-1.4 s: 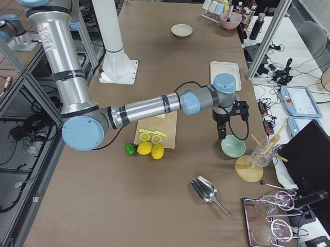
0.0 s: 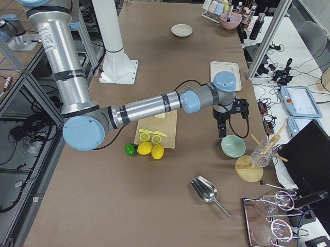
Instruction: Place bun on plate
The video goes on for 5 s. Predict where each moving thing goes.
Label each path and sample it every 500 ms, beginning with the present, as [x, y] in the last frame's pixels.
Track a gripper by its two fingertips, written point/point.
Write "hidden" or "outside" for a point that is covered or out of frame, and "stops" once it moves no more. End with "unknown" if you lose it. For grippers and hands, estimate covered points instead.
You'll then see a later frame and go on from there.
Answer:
round cream plate: [181, 30] [181, 30] [181, 30] [181, 30] [181, 30] [181, 30] [181, 30] [181, 30] [182, 31] [182, 33] [188, 35]

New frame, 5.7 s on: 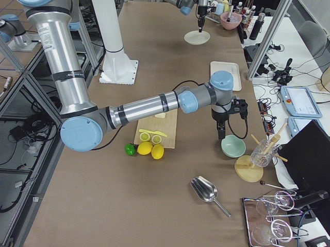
round cream plate: [197, 38] [189, 53] [182, 65] [179, 71] [178, 73] stops
right gripper: [222, 139]/[222, 136] [221, 139]/[221, 136] [221, 140]/[221, 137] [220, 141]/[220, 138] [215, 136]/[215, 132] [208, 126]/[209, 122] [199, 116]/[200, 113] [179, 113]/[179, 110] [173, 115]/[174, 111] [167, 117]/[168, 112] [162, 119]/[162, 113]
left gripper: [200, 32]/[201, 31] [191, 47]/[192, 45] [184, 58]/[185, 56] [181, 60]/[182, 58] [186, 53]/[188, 50] [196, 40]/[199, 37] [205, 28]/[208, 25] [202, 24]/[205, 21] stops

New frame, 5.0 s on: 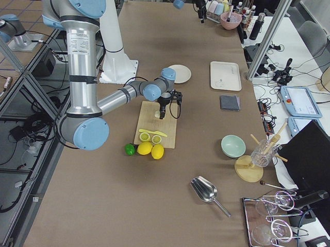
small pale bun: [160, 114] [162, 111] [171, 96] [177, 83] [176, 78] [176, 73] [176, 73] [177, 77] stops
right gripper: [161, 119]/[162, 113] [163, 112]/[163, 109] [172, 96]/[172, 93] [178, 82]/[178, 79] [177, 77]/[178, 74] [177, 72]/[177, 69] [176, 71]/[177, 68] [175, 71]/[176, 68] [184, 72]/[185, 69] [195, 73]/[197, 70] [205, 79]/[208, 76]
left gripper: [202, 23]/[205, 20] [203, 23]/[206, 20] [202, 23]/[205, 20] [202, 24]/[205, 21] [202, 24]/[205, 21] [202, 25]/[205, 21] [202, 25]/[205, 22] [202, 25]/[205, 22] [204, 21]/[207, 18] [207, 17]/[209, 13] [209, 13]/[211, 10]

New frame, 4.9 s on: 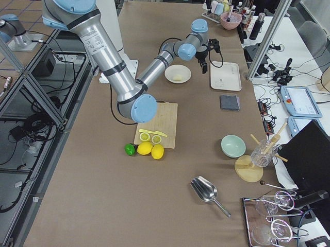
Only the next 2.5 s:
right gripper: [204, 74]/[206, 71] [211, 97]/[214, 94] [218, 120]/[222, 117] [215, 131]/[220, 127] [213, 141]/[218, 138] [212, 149]/[216, 146]

